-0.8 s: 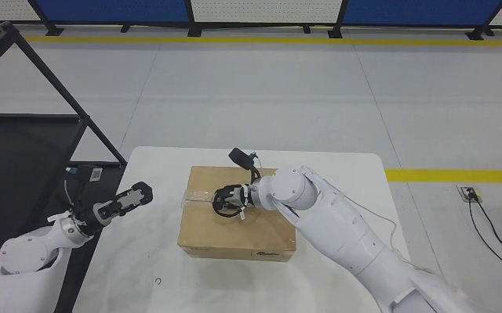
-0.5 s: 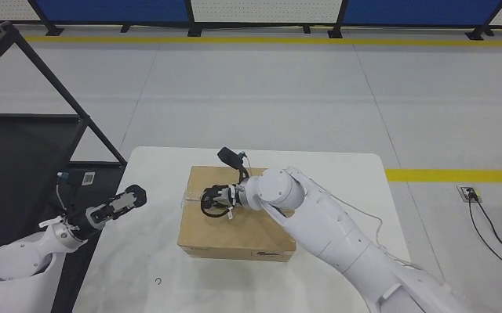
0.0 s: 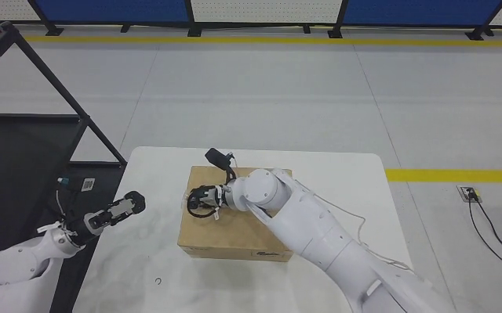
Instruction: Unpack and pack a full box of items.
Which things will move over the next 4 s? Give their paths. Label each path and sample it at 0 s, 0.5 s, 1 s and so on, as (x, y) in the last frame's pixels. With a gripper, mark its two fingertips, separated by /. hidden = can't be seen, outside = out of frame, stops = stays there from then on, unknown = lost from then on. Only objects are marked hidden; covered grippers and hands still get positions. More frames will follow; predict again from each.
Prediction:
robot's left gripper: (142, 197)/(130, 203) (144, 195)/(132, 200) (147, 190)/(136, 196) (152, 188)/(142, 195) (154, 188)/(145, 195) (160, 186)/(152, 193) (164, 185)/(157, 191) (154, 175)/(148, 182) (149, 173)/(144, 181)
robot's right gripper: (186, 198)/(187, 198) (188, 193)/(188, 193) (200, 194)/(201, 194) (223, 197)/(224, 197) (246, 195)/(246, 195) (263, 195)/(263, 195) (280, 195)/(281, 196) (324, 174)/(322, 182) (341, 175)/(331, 186)

